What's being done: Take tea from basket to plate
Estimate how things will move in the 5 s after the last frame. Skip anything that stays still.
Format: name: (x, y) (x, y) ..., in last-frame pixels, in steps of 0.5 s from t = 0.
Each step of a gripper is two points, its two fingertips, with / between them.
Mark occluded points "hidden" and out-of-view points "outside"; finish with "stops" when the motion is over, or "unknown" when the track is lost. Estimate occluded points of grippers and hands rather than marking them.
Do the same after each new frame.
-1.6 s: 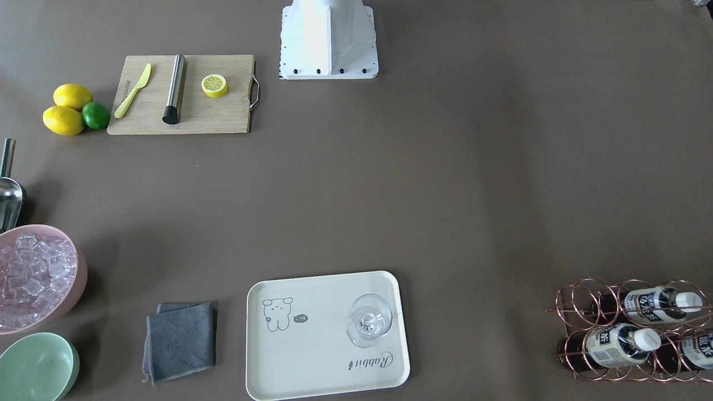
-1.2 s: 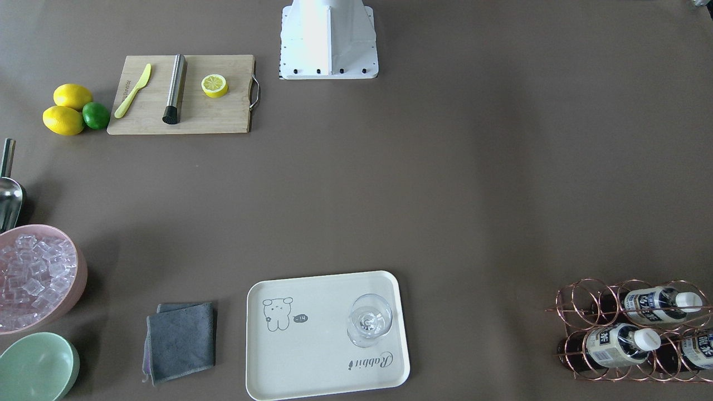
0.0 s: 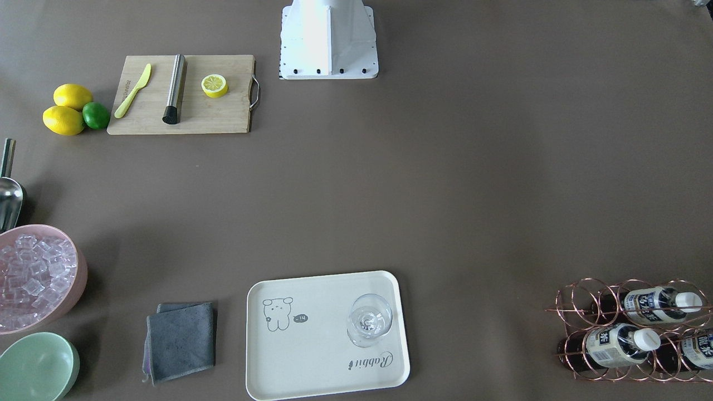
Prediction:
copper wire basket: (644, 330) (644, 330) (644, 330) (644, 330) (644, 330) (644, 330) (644, 330) (655, 326) (663, 317) (657, 278) (650, 239)
white-capped tea bottle: (609, 346) (609, 346) (609, 346) (609, 346) (609, 346) (609, 346) (610, 347) (628, 350) (642, 347) (634, 305) (627, 263)
white-capped tea bottle: (647, 304) (647, 304) (647, 304) (647, 304) (647, 304) (647, 304) (648, 304) (660, 300) (670, 290) (665, 250) (660, 210)
white-capped tea bottle: (699, 350) (699, 350) (699, 350) (699, 350) (699, 350) (699, 350) (699, 350) (706, 348) (712, 341) (710, 302) (709, 263)

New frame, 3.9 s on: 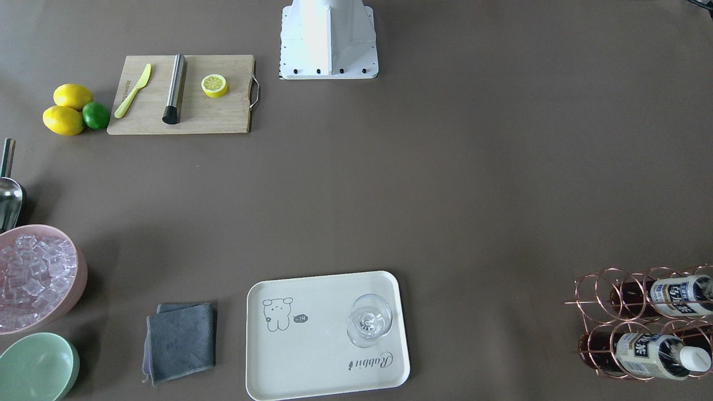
copper wire basket: (664, 323) (658, 284) (651, 244) (637, 217) (617, 200) (559, 178) (481, 154) (403, 130) (372, 126) (363, 130) (354, 135)
white-capped tea bottle: (643, 353) (636, 311) (628, 269) (611, 240) (586, 221) (525, 199) (446, 176) (367, 152) (336, 146) (326, 148) (317, 150)
white-capped tea bottle: (671, 296) (666, 256) (661, 216) (645, 187) (621, 167) (561, 148) (484, 129) (407, 110) (375, 105) (364, 106) (352, 108)
white-capped tea bottle: (712, 346) (711, 308) (709, 269) (699, 239) (682, 216) (620, 194) (536, 172) (452, 149) (419, 142) (409, 142) (399, 142)
robot's left gripper: outside outside outside outside outside (573, 110)/(567, 99) (449, 91)/(446, 81) (406, 85)/(403, 75) (383, 79)/(380, 68) (370, 80)/(367, 69) (362, 76)/(359, 66)
robot's right gripper: outside outside outside outside outside outside outside outside outside outside (67, 143)/(36, 129)

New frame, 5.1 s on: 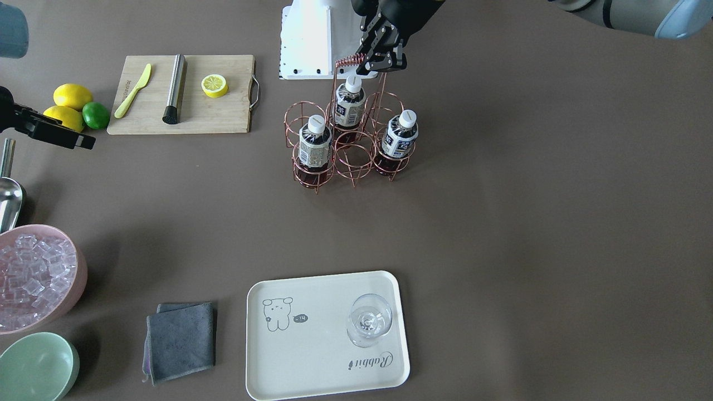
white-capped tea bottle: (314, 150) (313, 151) (312, 151) (312, 151) (312, 151) (312, 152) (312, 153) (309, 156) (298, 167) (286, 178) (269, 214)
white-capped tea bottle: (397, 141) (395, 143) (394, 144) (394, 144) (394, 144) (395, 143) (395, 142) (395, 143) (390, 147) (386, 152) (397, 153)
robot's right gripper: (94, 143)/(63, 128) (190, 136)/(154, 119) (273, 123)/(233, 110) (305, 127)/(265, 114) (327, 135)/(289, 121) (332, 138)/(297, 125) (326, 134)/(310, 128) (324, 132)/(308, 126) (304, 108)/(288, 101) (286, 108)/(268, 99) (263, 204)/(244, 193)

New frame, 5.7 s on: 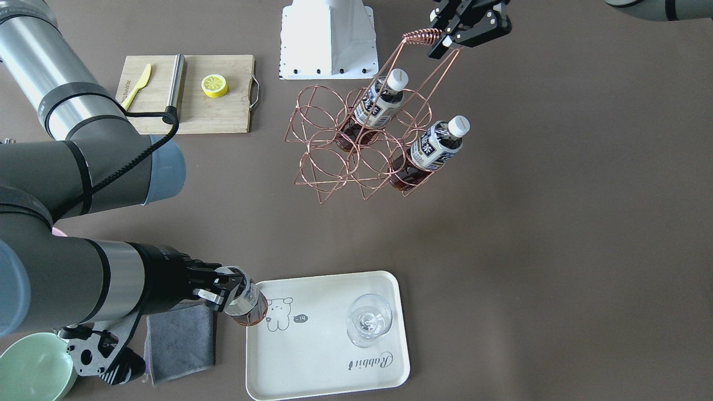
copper wire basket: (368, 134) (503, 188) (628, 241) (671, 282) (683, 329) (668, 334) (650, 337) (645, 335) (643, 331) (636, 336) (631, 341)
white-capped tea bottle: (239, 296) (262, 305) (283, 312) stops
white-capped tea bottle: (372, 109) (506, 157) (632, 205) (683, 247) (699, 294) (680, 303) (660, 309) (653, 309) (650, 306) (640, 309) (632, 313)
white-capped tea bottle: (429, 153) (564, 198) (688, 244) (712, 287) hidden hidden (702, 366) (700, 364) (698, 360) (691, 366) (686, 372)
robot's left gripper: (431, 59)/(425, 48) (593, 105)/(581, 93) outside outside outside outside outside outside outside outside outside
robot's right gripper: (239, 280)/(221, 271) (270, 294)/(251, 287) (286, 293)/(267, 287) (293, 291)/(271, 286) (293, 286)/(263, 281) (253, 226)/(214, 222) (151, 168)/(111, 172) (37, 135)/outside outside outside outside

